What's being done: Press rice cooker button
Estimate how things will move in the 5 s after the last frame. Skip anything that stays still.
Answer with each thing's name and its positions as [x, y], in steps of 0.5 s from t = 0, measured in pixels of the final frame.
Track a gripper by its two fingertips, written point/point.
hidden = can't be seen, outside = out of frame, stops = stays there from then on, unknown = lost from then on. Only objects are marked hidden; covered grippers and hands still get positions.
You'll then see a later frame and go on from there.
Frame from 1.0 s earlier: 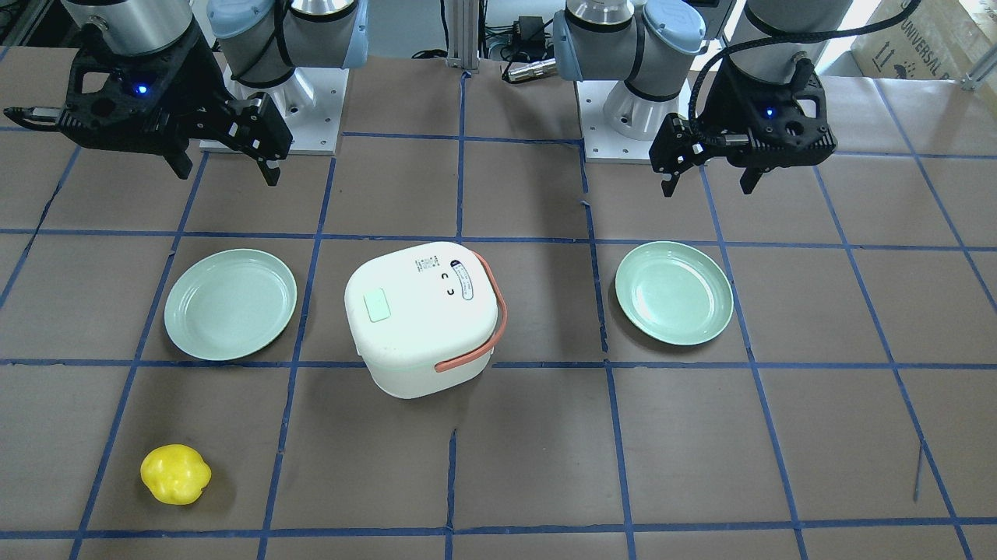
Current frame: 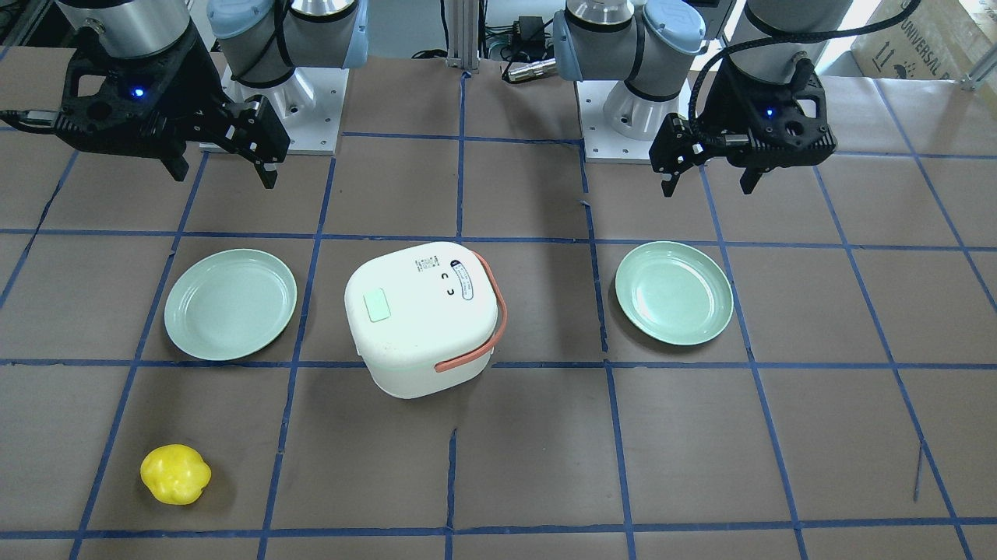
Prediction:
robot's right gripper: [265, 181]/[182, 174] [274, 193]/[197, 186] [284, 229]/[275, 229] [325, 269]/[325, 269] [333, 286]/[333, 286] [346, 295]/[346, 295] [354, 297]/[354, 297] [367, 296]/[367, 296] [370, 300]/[370, 300] stops

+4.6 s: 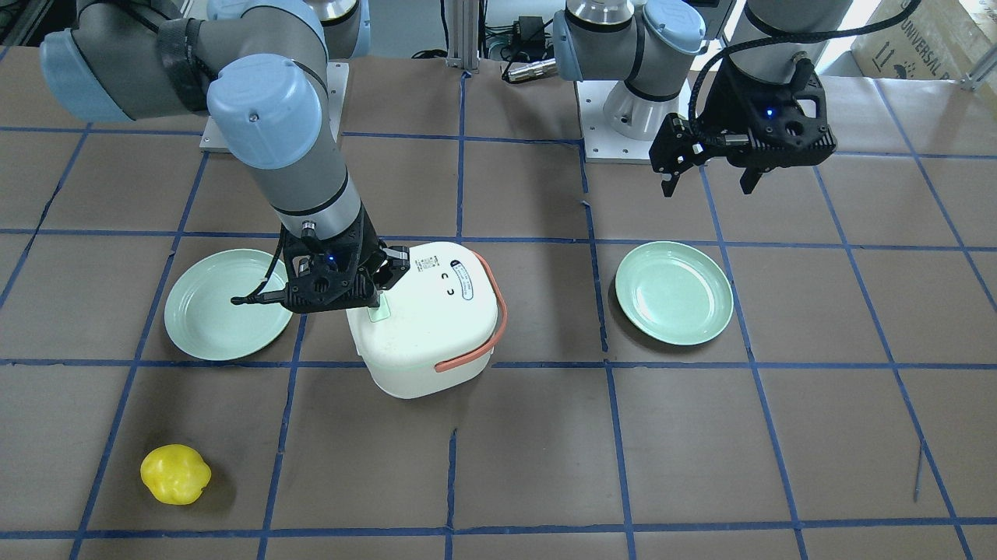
robot's right gripper: [372, 302]/[371, 302] [377, 304]/[376, 304] [377, 303]/[373, 303] [390, 283]/[347, 288] [383, 246]/[302, 253] [322, 217]/[233, 219] [287, 214]/[201, 210] [285, 220]/[201, 217] [284, 225]/[201, 220] [282, 226]/[201, 221] [266, 227]/[186, 221]

